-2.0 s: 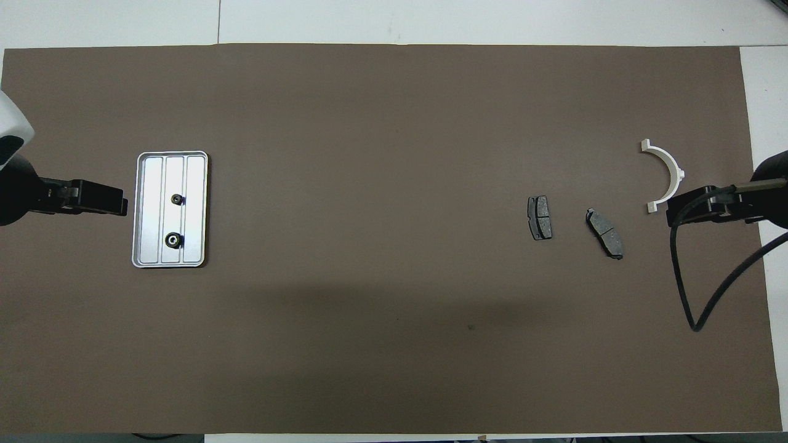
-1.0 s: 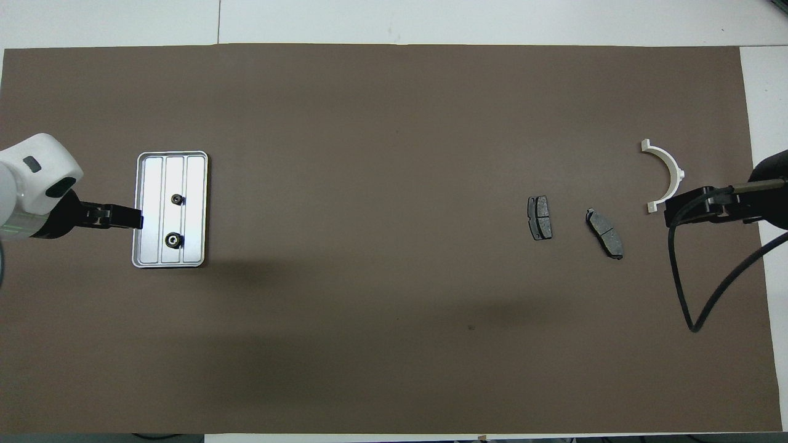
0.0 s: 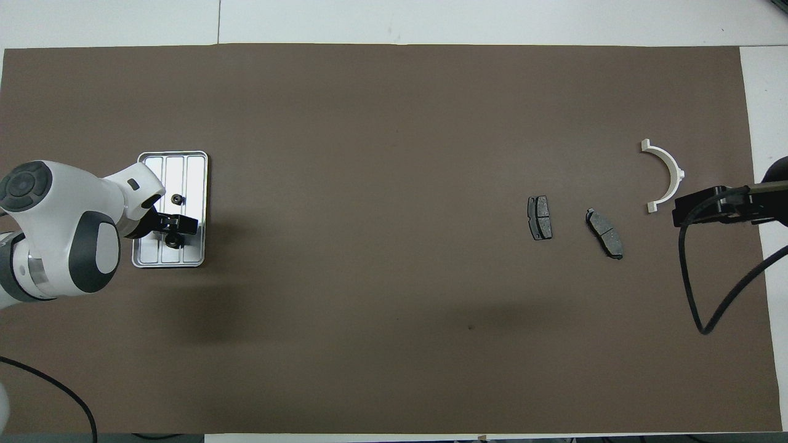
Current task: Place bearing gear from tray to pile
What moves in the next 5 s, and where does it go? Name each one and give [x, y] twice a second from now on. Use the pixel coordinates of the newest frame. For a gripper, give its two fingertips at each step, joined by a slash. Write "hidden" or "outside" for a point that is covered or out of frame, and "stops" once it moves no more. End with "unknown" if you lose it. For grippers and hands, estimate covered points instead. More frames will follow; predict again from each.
larger black bearing gear: [174, 240] [174, 240] [174, 240] [174, 240] [169, 232] hidden hidden hidden [377, 237] stops
robot's left gripper: [190, 226]/[148, 224] [189, 235]/[148, 233] [188, 235]/[150, 233] [188, 236]/[153, 234] [178, 234]/[162, 233] [217, 181]/[199, 185] [368, 224]/[353, 232] [382, 229]/[369, 236] [380, 212]/[345, 231] [195, 161]/[134, 171] [159, 152]/[109, 151]
robot's right gripper: [753, 216]/[680, 218] [757, 216]/[684, 217] [757, 216]/[684, 217] [755, 216]/[683, 218] [721, 205]/[655, 206] [703, 203]/[641, 204] [702, 204]/[640, 205] [700, 205]/[638, 207] [685, 211]/[625, 211] [553, 218]/[500, 204] [432, 238]/[391, 214]

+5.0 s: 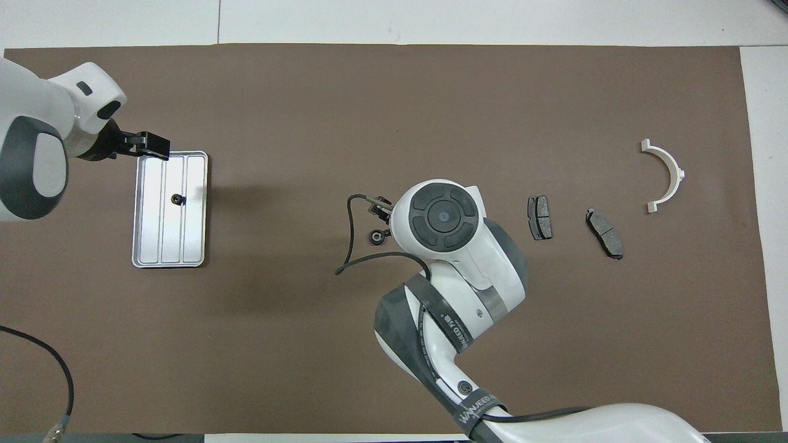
robot's left gripper: [162, 153]/[113, 151] [184, 182]/[143, 181] [184, 199]/[143, 198] [187, 199]/[148, 198] [190, 201]/[156, 200] [179, 196]/[168, 196] [156, 166]/[142, 168] [342, 210]/[329, 216] [366, 245]/[355, 251] [374, 248]/[364, 253] [380, 251]/[370, 256]
robot's right gripper: [429, 239]/[388, 215] [388, 243]/[352, 220] [392, 240]/[357, 218] [393, 243]/[361, 223] [384, 236]/[371, 228] [421, 210]/[406, 203] [566, 159]/[546, 160] [619, 139]/[602, 144] [605, 141]/[589, 145] [602, 140]/[587, 144] [624, 135]/[582, 145]

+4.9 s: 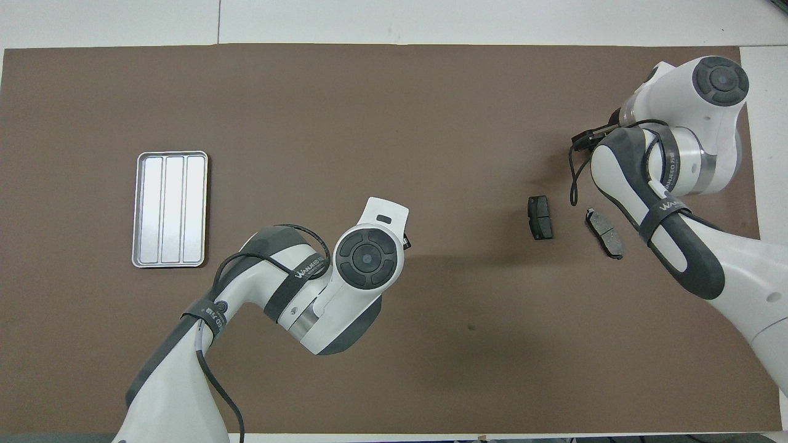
robot's left gripper: [380, 251]/[370, 257] [381, 250]/[371, 256] [381, 249]/[372, 254] [383, 249]/[373, 254] [383, 224]/[350, 239] [155, 124]/[80, 143] [116, 151]/[48, 155] [104, 168]/[34, 173] [91, 194]/[20, 200] stops
robot's right gripper: [619, 136]/[580, 145] [636, 138]/[589, 152] [630, 149]/[578, 163] [620, 153]/[567, 164] [606, 160]/[552, 167] [531, 192]/[479, 180] [435, 236]/[394, 211] [393, 259]/[357, 234] [392, 261]/[358, 237] [381, 251]/[371, 244] [391, 242]/[382, 236]

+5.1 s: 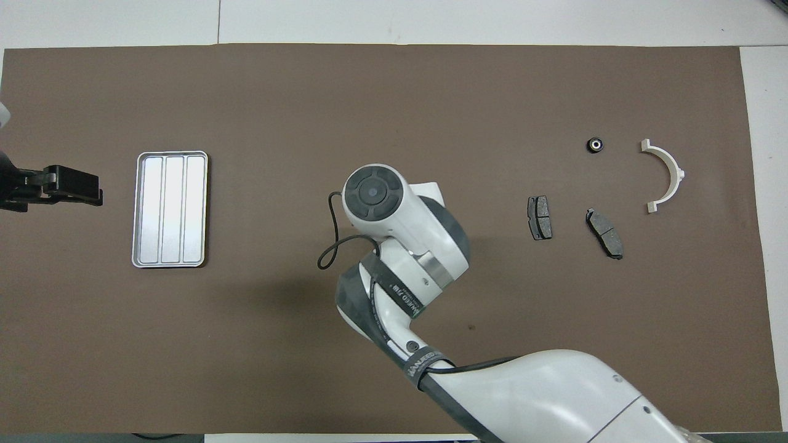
robot's right gripper: [402, 232]/[393, 226] [535, 164]/[523, 163] [571, 161]/[560, 162] [566, 158]/[555, 158] [579, 153]/[546, 154] [596, 144]/[552, 146] [618, 145]/[570, 146] [694, 190]/[629, 189] [727, 230]/[655, 229] [730, 215]/[658, 215] [733, 215]/[661, 214]

